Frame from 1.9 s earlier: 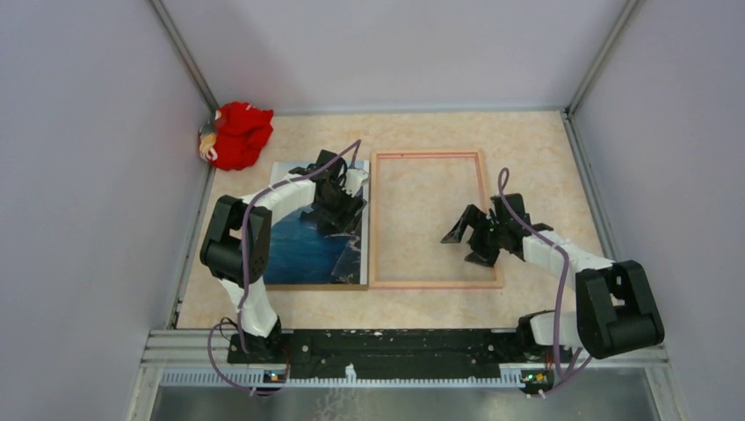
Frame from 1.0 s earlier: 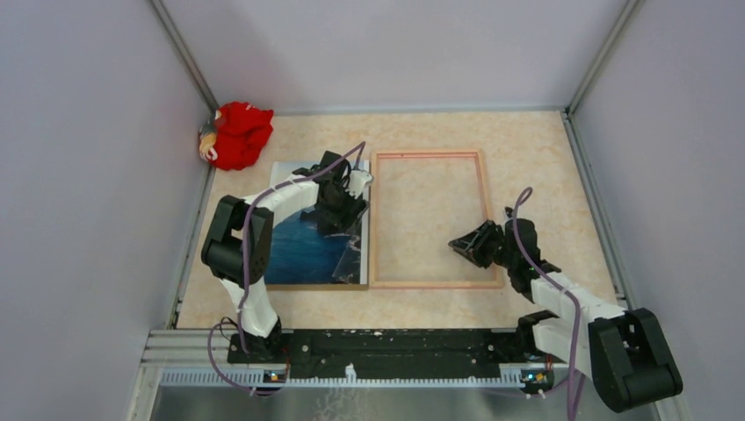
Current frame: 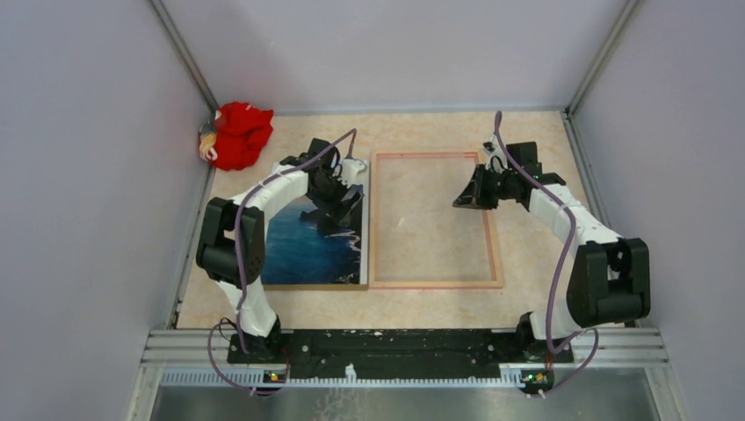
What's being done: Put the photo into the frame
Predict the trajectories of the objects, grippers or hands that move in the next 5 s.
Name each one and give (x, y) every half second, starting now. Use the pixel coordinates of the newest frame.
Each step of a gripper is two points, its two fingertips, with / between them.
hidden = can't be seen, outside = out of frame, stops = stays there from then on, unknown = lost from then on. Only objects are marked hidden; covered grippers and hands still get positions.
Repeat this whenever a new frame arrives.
robot's left gripper: (328, 206)/(347, 223) (323, 201)/(343, 218) (323, 201)/(343, 218) (322, 201)/(343, 218) (323, 203)/(343, 219) (336, 207)/(353, 221) (353, 214)/(361, 219) (359, 222)/(362, 224) stops
robot's right gripper: (455, 204)/(455, 204) (461, 204)/(461, 204) (469, 207)/(469, 207) (473, 207)/(473, 207) (470, 205)/(470, 205) (460, 194)/(461, 194) (453, 189)/(453, 190) (451, 188)/(451, 188) stops

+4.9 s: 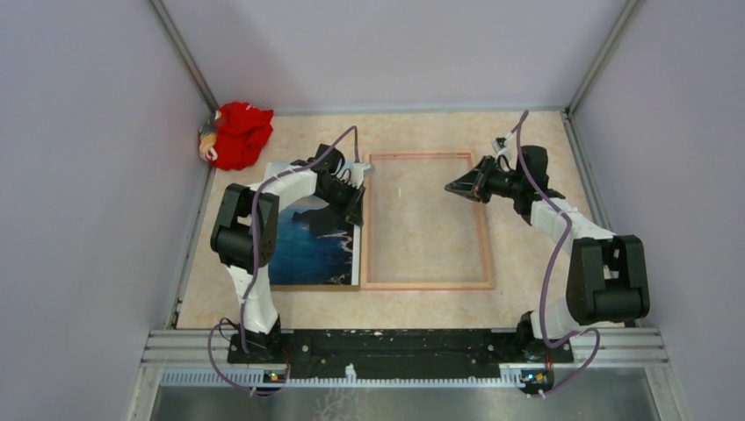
robot's right gripper: (445, 187)/(445, 187) (454, 195)/(454, 195) (459, 202)/(459, 202) (457, 199)/(457, 199) (454, 202)/(466, 210) (457, 205)/(470, 213) (454, 207)/(460, 212) (450, 203)/(455, 206) (446, 206)/(449, 209) (441, 195)/(442, 198) (438, 187)/(438, 189)

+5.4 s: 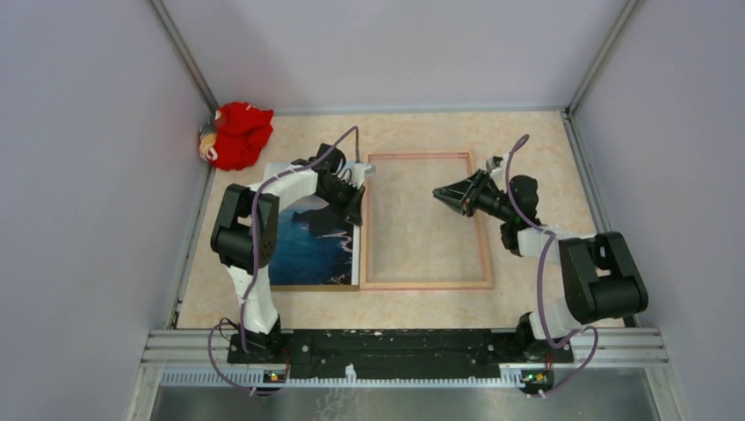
robot's left gripper: (361, 224)/(362, 224) (362, 224)/(362, 224) (362, 224)/(362, 224) (362, 224)/(362, 224) (362, 224)/(362, 224) (362, 224)/(362, 224) (362, 224)/(362, 224) (362, 224)/(362, 224) (362, 224)/(362, 224) (370, 219)/(370, 219) (316, 178)/(332, 185)
robot's right gripper: (434, 190)/(434, 193) (434, 192)/(441, 199) (436, 201)/(454, 213) (441, 210)/(464, 222) (448, 208)/(471, 219) (451, 213)/(477, 223) (449, 218)/(477, 225) (452, 220)/(483, 225) (452, 210)/(482, 215) (454, 195)/(484, 203) (387, 203)/(416, 204)

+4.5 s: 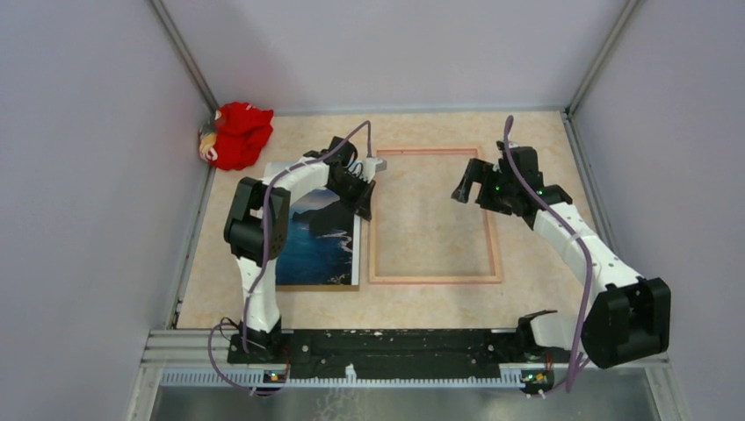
robot's left gripper: (370, 219)/(370, 219) (314, 177)/(330, 184) (231, 208)/(251, 211) (237, 217)/(256, 220) (251, 213)/(270, 216) (264, 210)/(281, 215) (254, 196)/(272, 201) (248, 208)/(264, 212) (251, 206)/(267, 210) stops
robot's right gripper: (454, 195)/(484, 203) (385, 203)/(415, 204) (328, 202)/(357, 200) (335, 207)/(365, 207) (339, 204)/(368, 206) (339, 204)/(368, 206) (339, 205)/(369, 206) (340, 205)/(369, 206) (339, 206)/(367, 207) (329, 206)/(358, 204) (334, 206)/(364, 204)

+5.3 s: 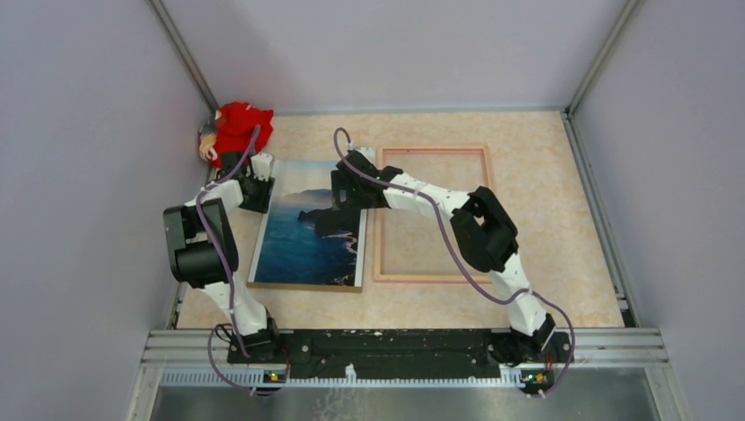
robot's right gripper: (338, 205)/(368, 204) (341, 208)/(370, 207) (340, 208)/(369, 207) (335, 207)/(364, 204) (338, 208)/(368, 205) (339, 210)/(368, 207) (338, 210)/(367, 207) (335, 210)/(363, 207) (329, 213)/(357, 209) (327, 220)/(354, 212) (309, 212)/(336, 200)

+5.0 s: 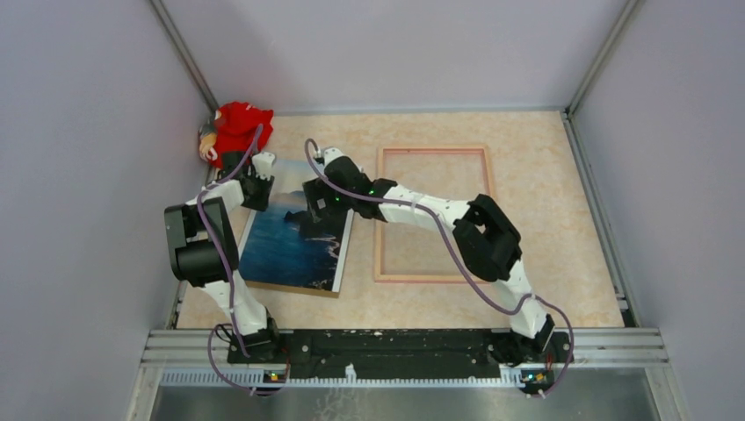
robot's left gripper: (260, 204)/(269, 206) (257, 200)/(270, 203) (225, 219)/(242, 224) (226, 254)/(240, 266) (220, 257)/(231, 272) (221, 262)/(230, 280) (222, 263)/(232, 280) (221, 258)/(233, 273) (221, 259)/(232, 273) (221, 256)/(233, 269) (224, 219)/(238, 230)
robot's right gripper: (309, 212)/(336, 200) (326, 173)/(355, 168) (331, 174)/(358, 170) (336, 171)/(363, 168) (333, 172)/(360, 170) (334, 171)/(361, 170) (336, 166)/(361, 165) (331, 169)/(353, 168) (323, 178)/(344, 173) (325, 185)/(349, 180) (347, 193)/(372, 194)

